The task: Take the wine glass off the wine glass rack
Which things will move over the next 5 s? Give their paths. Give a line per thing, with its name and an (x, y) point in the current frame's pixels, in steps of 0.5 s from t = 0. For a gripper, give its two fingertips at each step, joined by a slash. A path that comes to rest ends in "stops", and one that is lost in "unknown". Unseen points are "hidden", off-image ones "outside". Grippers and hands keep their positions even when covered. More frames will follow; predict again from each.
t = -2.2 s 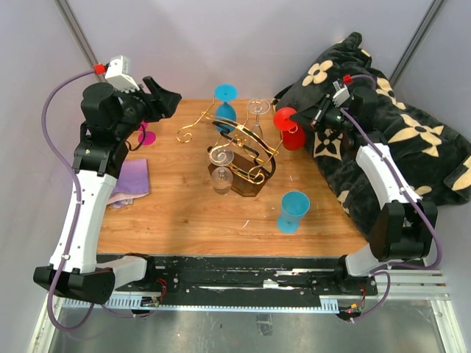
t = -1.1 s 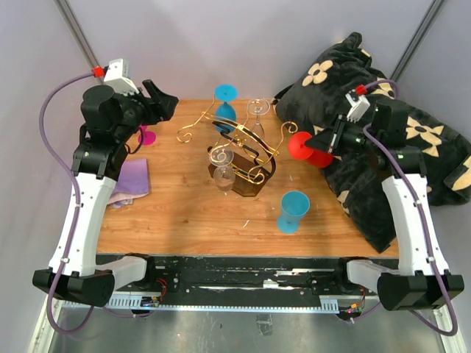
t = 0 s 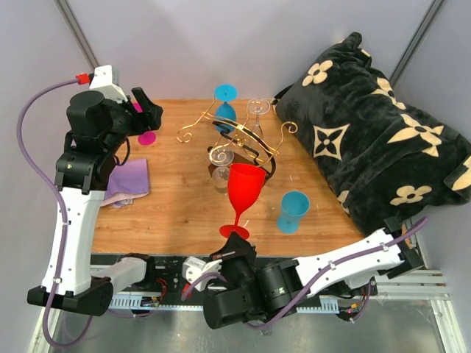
red plastic wine glass: (243, 195) (203, 217) (185, 214) (173, 197) (160, 189) (158, 188) (160, 182) (162, 175) (165, 178) stops
robot's left gripper: (137, 112)/(161, 108) (120, 112)/(149, 103) (97, 122)/(124, 105) (95, 128)/(121, 110) (96, 127)/(123, 110) (97, 130)/(124, 112) (103, 132)/(128, 115) (105, 131)/(131, 115) stops
robot's right gripper: (231, 232)/(232, 231) (205, 253)/(205, 252) (191, 244)/(191, 243) (179, 225)/(179, 224) (166, 216)/(166, 216) (165, 215)/(165, 214) (165, 205)/(165, 204) (163, 203)/(162, 202) (168, 205)/(168, 203) (170, 207)/(169, 199) (171, 207)/(169, 196)

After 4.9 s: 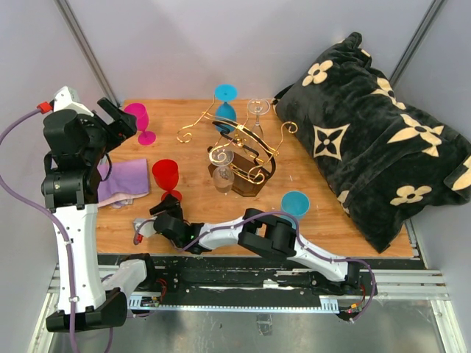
clear wine glass: (223, 172) (222, 172) (223, 172) (223, 172) (222, 172) (222, 172) (223, 172) (220, 169) (219, 165) (214, 160) (196, 156)
robot's left gripper: (109, 132)/(133, 116) (111, 132)/(135, 116) (111, 132)/(135, 116) (116, 132)/(138, 118) (180, 134)/(187, 130) (199, 145)/(209, 139) (208, 150)/(218, 146) (213, 152)/(219, 149) (222, 154)/(223, 153) (219, 148)/(219, 147) (198, 146)/(199, 146)
robot's right gripper: (171, 207)/(169, 196) (174, 212)/(173, 200) (176, 226)/(174, 210) (198, 243)/(197, 226) (208, 242)/(214, 223) (265, 202)/(282, 188) (288, 196)/(306, 184) (303, 196)/(320, 185) stops

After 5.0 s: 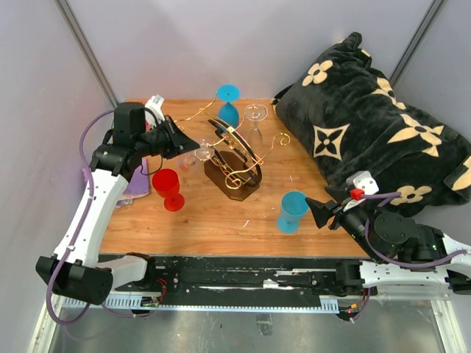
clear wine glass: (194, 156) (212, 154) (215, 154) (216, 153) (220, 161) (221, 163) (223, 163) (225, 161) (229, 159) (237, 157) (244, 158)
robot's left gripper: (198, 146)/(198, 145) (211, 144)/(211, 143) (212, 148)/(212, 148) (206, 149)/(206, 149) (203, 157)/(203, 157) (201, 159)/(200, 159) (202, 157)/(201, 157) (202, 155)/(201, 155) (200, 153)/(200, 153) (198, 146)/(198, 146) (204, 146)/(191, 142)
robot's right gripper: (306, 197)/(324, 186) (299, 198)/(319, 186) (286, 202)/(312, 188) (272, 177)/(293, 173) (258, 151)/(260, 149) (264, 151)/(256, 146) (257, 159)/(248, 154) (257, 162)/(247, 158) (258, 162)/(251, 158) (261, 162)/(257, 160) (264, 163)/(262, 163)

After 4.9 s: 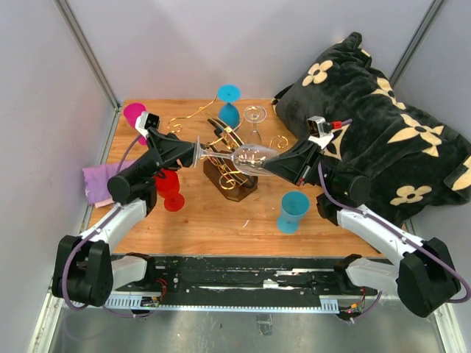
clear wine glass: (241, 158) (265, 159) (304, 158) (310, 173) stops
robot's left gripper: (204, 146)/(193, 142) (191, 138)/(178, 135) (190, 130)/(183, 131) (184, 126)/(187, 127) (185, 130)/(190, 131) (186, 132)/(190, 132) (186, 128)/(191, 127) (209, 116)/(215, 114) stops
robot's right gripper: (262, 162)/(261, 162) (283, 155)/(283, 154) (305, 164)/(307, 164) (304, 168)/(305, 167) (299, 172)/(301, 172) (297, 173)/(312, 170) (301, 156)/(322, 151) (283, 126)/(297, 125) (265, 105)/(275, 108) (261, 108)/(267, 109) (257, 113)/(262, 114)

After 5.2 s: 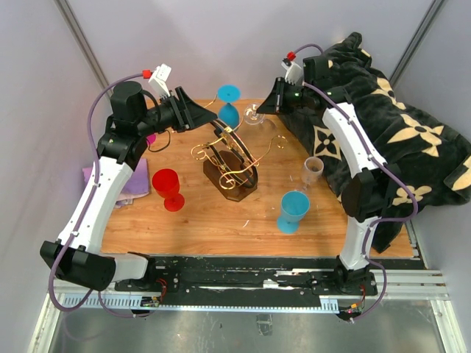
clear champagne flute: (263, 125) (260, 121) (252, 124) (256, 125) (276, 120) (271, 121) (259, 123) (249, 126) (244, 129) (239, 131) (237, 126)
robot's left gripper: (209, 117)/(216, 115) (208, 117)/(216, 116) (207, 118)/(215, 117) (207, 119)/(215, 118) (206, 121)/(215, 119) (207, 123)/(210, 122) (215, 125)/(206, 124) (215, 125)/(206, 125) (213, 122)/(202, 123) (208, 123)/(201, 121) (204, 119)/(200, 118)
robot's right gripper: (257, 112)/(258, 112) (255, 107)/(256, 108) (248, 105)/(249, 105) (253, 120)/(253, 120) (278, 116)/(279, 116) (284, 120)/(284, 119) (277, 121)/(276, 120) (275, 128)/(274, 126) (271, 130)/(269, 129) (268, 126)/(267, 125) (271, 124)/(270, 123)

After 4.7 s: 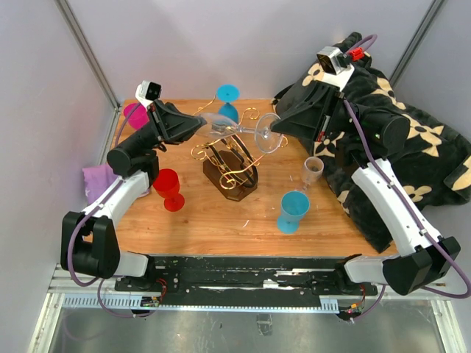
clear champagne flute: (238, 129) (236, 123) (227, 127) (211, 140) (199, 150) (199, 145) (211, 159) (220, 182) (229, 204) (242, 208) (255, 209)
robot's left gripper: (205, 121)/(201, 120) (202, 117)/(198, 116) (193, 113)/(190, 113) (175, 95)/(176, 95) (185, 156)/(186, 156) (180, 154)/(182, 154) (184, 161)/(185, 163) (205, 180)/(206, 181) (226, 201)/(228, 202) (251, 206)/(253, 208) (258, 204)/(266, 213)
robot's right gripper: (269, 126)/(268, 125) (274, 120)/(271, 119) (291, 112)/(277, 108) (313, 112)/(321, 107) (307, 125)/(319, 126) (307, 127)/(319, 127) (307, 128)/(320, 128) (308, 128)/(321, 128) (307, 130)/(320, 131) stops

